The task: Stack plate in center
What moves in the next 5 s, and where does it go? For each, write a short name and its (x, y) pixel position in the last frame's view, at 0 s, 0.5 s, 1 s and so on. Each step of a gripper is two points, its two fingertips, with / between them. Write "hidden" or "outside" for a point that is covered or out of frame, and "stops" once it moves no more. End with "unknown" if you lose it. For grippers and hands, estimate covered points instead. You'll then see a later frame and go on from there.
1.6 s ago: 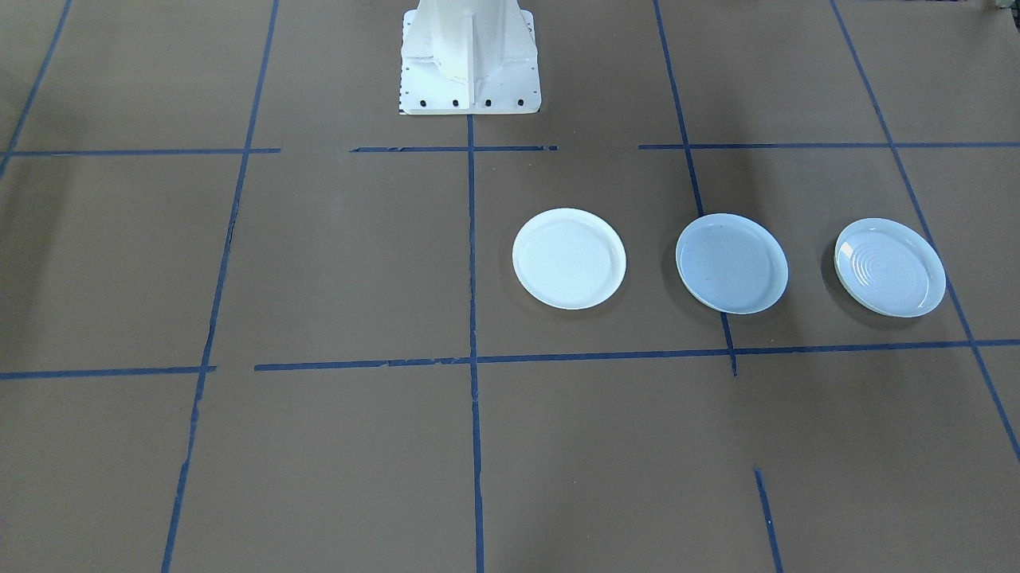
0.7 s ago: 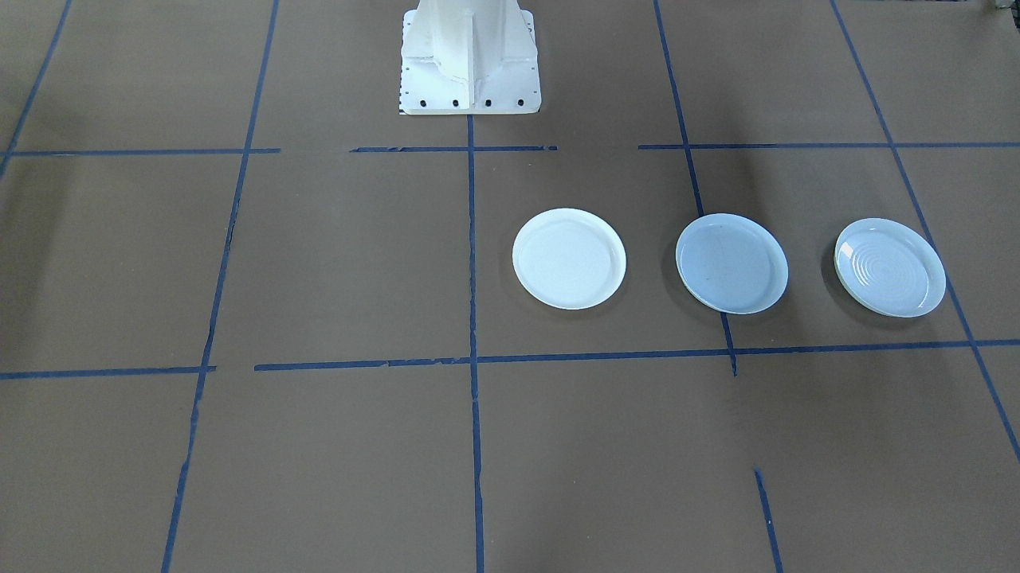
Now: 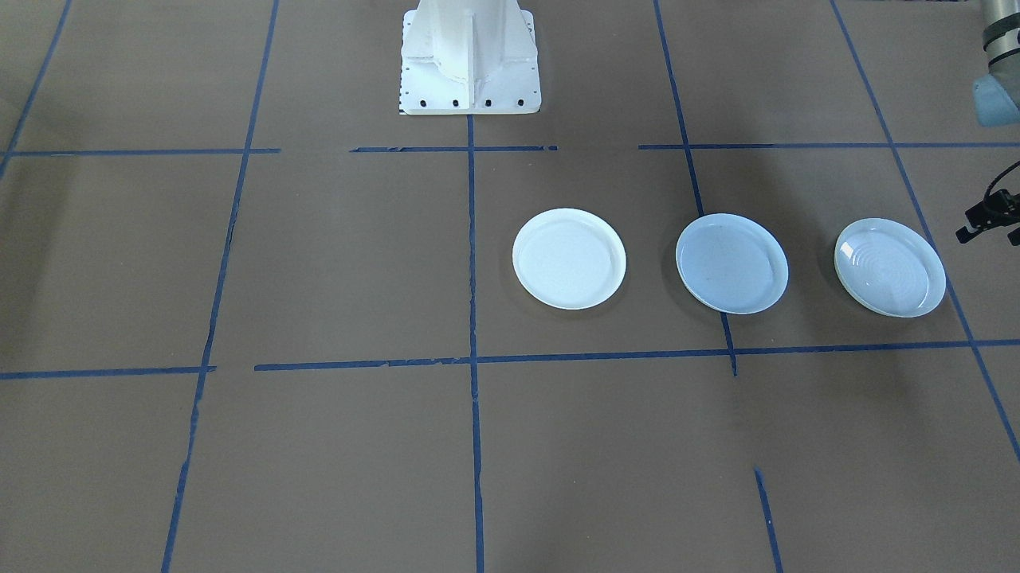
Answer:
light blue plate: (889, 267) (889, 267) (889, 267) (886, 265) (874, 258) (851, 259) (824, 263) (796, 267) (761, 265) (737, 264) (735, 263)
robot gripper: (958, 234)/(963, 242) (939, 248)/(944, 256) (924, 258)/(929, 266) (917, 260)/(922, 268) (914, 251)/(918, 258) (894, 248)/(897, 255) (865, 248)/(869, 255) (836, 248)/(841, 255) (803, 245)/(807, 253) (759, 243)/(764, 251) (695, 242)/(701, 251)

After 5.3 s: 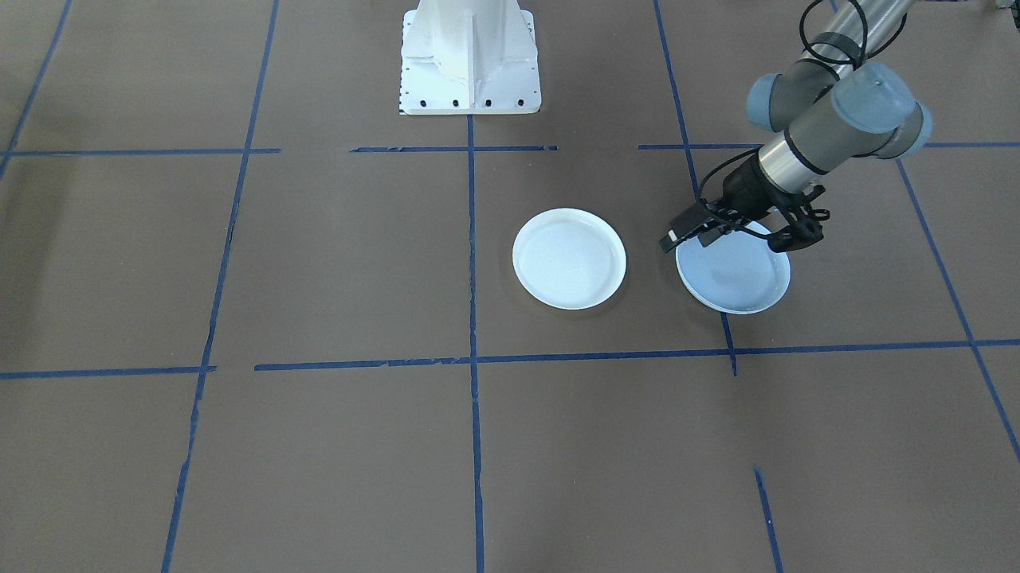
white plate: (569, 258) (569, 258) (565, 257) (560, 254) (570, 246) (633, 244) (699, 243) (749, 243) (750, 249) (748, 254) (742, 257)
robot gripper: (661, 242)/(668, 251) (612, 242)/(617, 251) (598, 239)/(602, 247) (603, 234)/(607, 240) (613, 226)/(618, 234) (677, 227)/(681, 235) (743, 228)/(747, 235) (794, 230)/(797, 237) (795, 234)/(798, 242) (806, 237)/(810, 245) (838, 236)/(841, 244)

